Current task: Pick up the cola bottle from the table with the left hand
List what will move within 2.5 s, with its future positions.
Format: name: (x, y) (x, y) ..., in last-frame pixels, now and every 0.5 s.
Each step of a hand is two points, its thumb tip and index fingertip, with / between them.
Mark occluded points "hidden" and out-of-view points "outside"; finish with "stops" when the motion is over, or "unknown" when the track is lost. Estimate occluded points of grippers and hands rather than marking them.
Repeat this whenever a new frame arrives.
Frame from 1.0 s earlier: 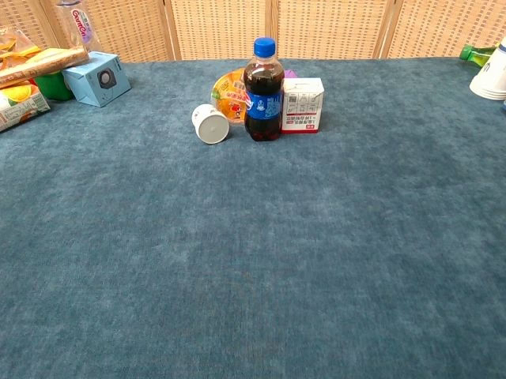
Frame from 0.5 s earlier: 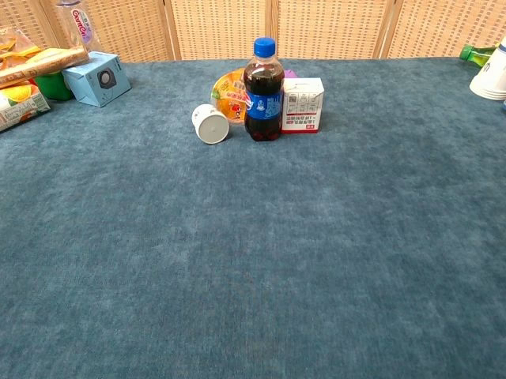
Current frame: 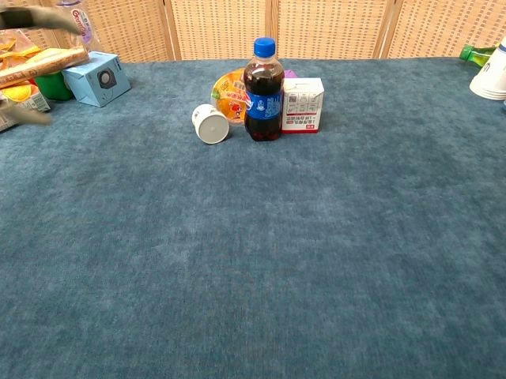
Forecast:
cola bottle with blue cap: (263, 92) (263, 92) (264, 92) (265, 92) (257, 85) (255, 47)
small white plastic jar: (210, 124) (210, 124) (210, 124) (210, 124) (205, 126) (195, 127)
orange jelly cup: (236, 96) (236, 96) (236, 96) (235, 97) (227, 96) (208, 87)
left robot hand: (51, 121)/(81, 32) (188, 119)/(206, 37) (237, 110)/(247, 34) (273, 112)/(278, 44) (270, 96)/(269, 56) (270, 56)/(268, 16)

